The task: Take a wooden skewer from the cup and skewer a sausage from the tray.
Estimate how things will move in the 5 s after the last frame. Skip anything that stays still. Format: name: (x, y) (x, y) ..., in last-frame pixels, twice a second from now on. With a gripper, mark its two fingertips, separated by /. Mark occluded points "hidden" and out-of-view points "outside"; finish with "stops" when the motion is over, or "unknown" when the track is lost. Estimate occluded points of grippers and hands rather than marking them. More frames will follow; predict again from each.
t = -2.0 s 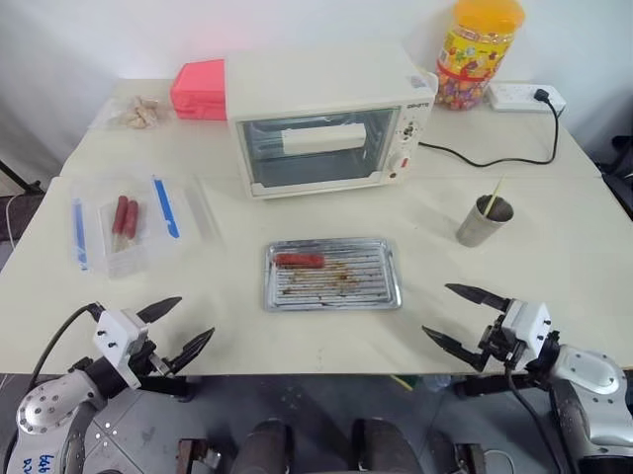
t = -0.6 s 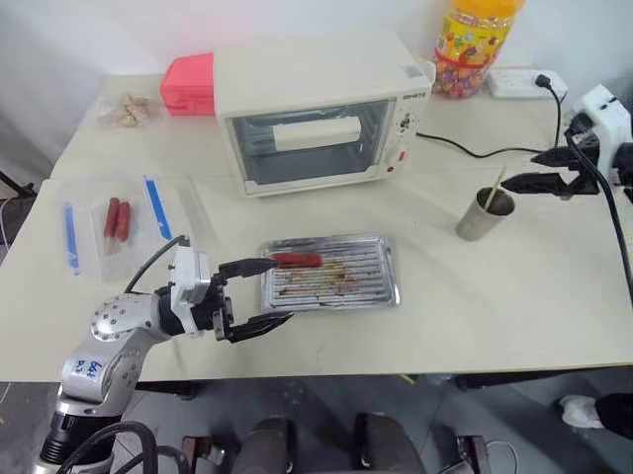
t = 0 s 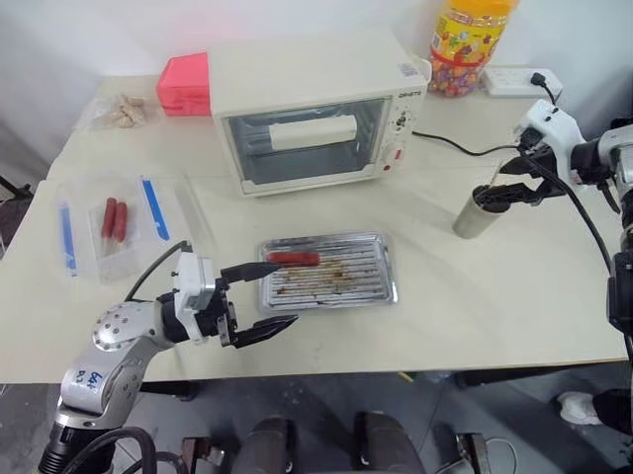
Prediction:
wooden skewer: (487, 196) (489, 195) (485, 197) (479, 196) (479, 196) (479, 196) (483, 190) (482, 175) (466, 159) (386, 205) (358, 210)
steel cup: (481, 212) (482, 212) (482, 212) (482, 212) (483, 212) (483, 212) (487, 210) (494, 207) (494, 208) (495, 210) (498, 211)
left gripper: (282, 266)/(299, 316) (283, 266)/(301, 315) (283, 266)/(301, 315) (282, 267)/(300, 316) (283, 266)/(301, 314) (283, 266)/(302, 313) (283, 266)/(302, 313) (272, 266)/(292, 312) (246, 266)/(268, 308) (220, 283)/(243, 319) (271, 232)/(295, 271)
right gripper: (497, 171)/(474, 199) (492, 176)/(470, 208) (493, 170)/(476, 194) (491, 175)/(487, 180) (492, 172)/(480, 186) (488, 171)/(472, 187) (482, 169)/(478, 174) (482, 148)/(479, 153) (471, 131)/(469, 135) (398, 176)/(396, 181) (373, 180)/(370, 184)

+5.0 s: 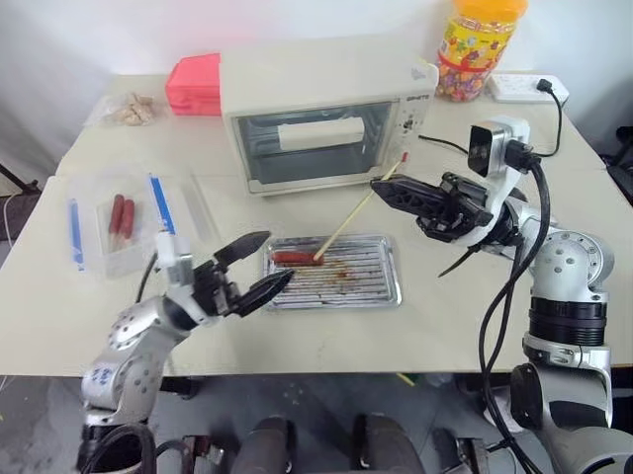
wooden skewer: (358, 210) (357, 193) (358, 190) (359, 192) (339, 196) (192, 276) (182, 273) (181, 273) (210, 289) (240, 306) (269, 312)
red sausage: (298, 259) (300, 258) hidden (300, 258) (300, 258) (302, 258) (299, 258) (297, 258) (325, 266) (352, 275) (376, 282)
left gripper: (271, 232)/(295, 271) (322, 199)/(349, 234) (331, 195)/(352, 219) (344, 206)/(351, 210) (325, 209)/(331, 213) (195, 274)/(201, 277) (180, 275)/(186, 279) (179, 275)/(185, 277) (206, 291)/(211, 295) (234, 307)/(237, 313) (263, 310)/(265, 317)
right gripper: (373, 180)/(370, 184) (375, 162)/(372, 166) (377, 160)/(374, 164) (379, 161)/(376, 166) (394, 183)/(399, 199) (454, 242)/(443, 288) (383, 252)/(378, 292) (295, 246)/(295, 277) (327, 256)/(329, 280) (359, 266)/(362, 283) (384, 276)/(387, 287)

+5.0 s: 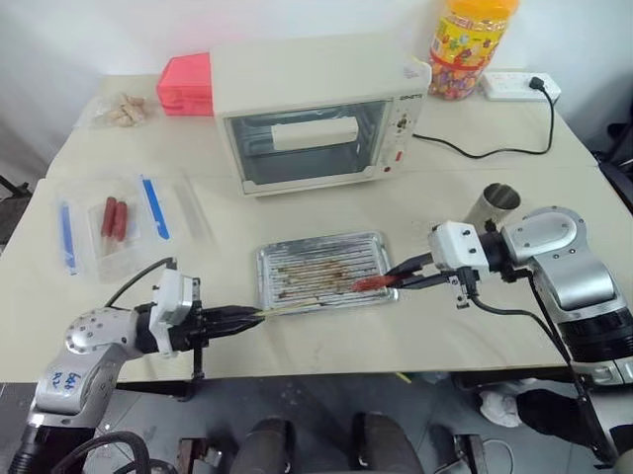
wooden skewer: (269, 312) (286, 306) (289, 305) (296, 305) (304, 303) (310, 298) (300, 296) (251, 286) (103, 247) (80, 192) (124, 210)
red sausage: (376, 282) (364, 285) (364, 285) (362, 290) (359, 292) (353, 291) (341, 287) (287, 269) (119, 207) (87, 164) (131, 188)
left gripper: (263, 310)/(265, 317) (280, 304)/(282, 311) (283, 302)/(285, 310) (289, 303)/(292, 311) (297, 299)/(299, 307) (304, 295)/(306, 303) (294, 294)/(296, 302) (244, 287)/(247, 293) (101, 252)/(109, 253) (79, 196)/(86, 197) (106, 197)/(130, 206)
right gripper: (384, 276)/(387, 287) (374, 277)/(377, 290) (375, 278)/(378, 291) (370, 284)/(373, 296) (368, 286)/(371, 298) (369, 284)/(374, 304) (376, 277)/(386, 318) (395, 256)/(401, 311) (399, 225)/(386, 286) (388, 225)/(375, 289) (389, 220)/(375, 285)

